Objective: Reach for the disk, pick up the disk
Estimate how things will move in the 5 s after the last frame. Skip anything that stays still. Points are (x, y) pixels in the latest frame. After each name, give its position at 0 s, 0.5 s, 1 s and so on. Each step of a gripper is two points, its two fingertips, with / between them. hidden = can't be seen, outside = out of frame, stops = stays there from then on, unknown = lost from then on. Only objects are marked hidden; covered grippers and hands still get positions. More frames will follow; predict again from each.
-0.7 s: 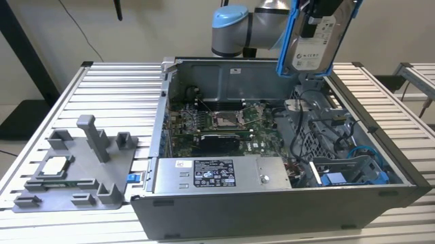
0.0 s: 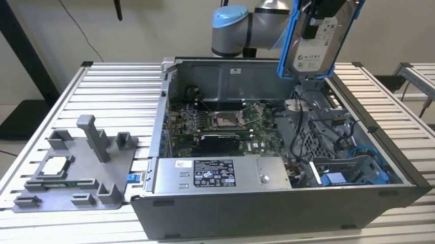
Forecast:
hard drive in blue caddy: (319, 28) (319, 28) (320, 29) (322, 32) (326, 36) (330, 41) (335, 47) (340, 53) (345, 59) (350, 65) (357, 73)
gripper: (306, 36)/(306, 36) (306, 36)/(306, 36) (306, 36)/(306, 36) (308, 38)/(308, 38) (311, 42)/(311, 42) (315, 47)/(315, 47) (319, 52)/(319, 52) (324, 57)/(324, 57) (328, 63)/(328, 63) (333, 69)/(333, 69) (339, 76)/(339, 76)

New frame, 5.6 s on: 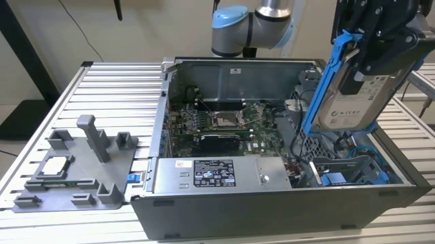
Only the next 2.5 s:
hard drive in blue caddy: (363, 87) (366, 97) (370, 106) (377, 113) (383, 116) (388, 117)
gripper: (345, 89)/(345, 89) (347, 100)/(347, 100) (350, 108)/(350, 108) (358, 115)/(358, 115) (367, 119)/(367, 119) (367, 119)/(367, 119)

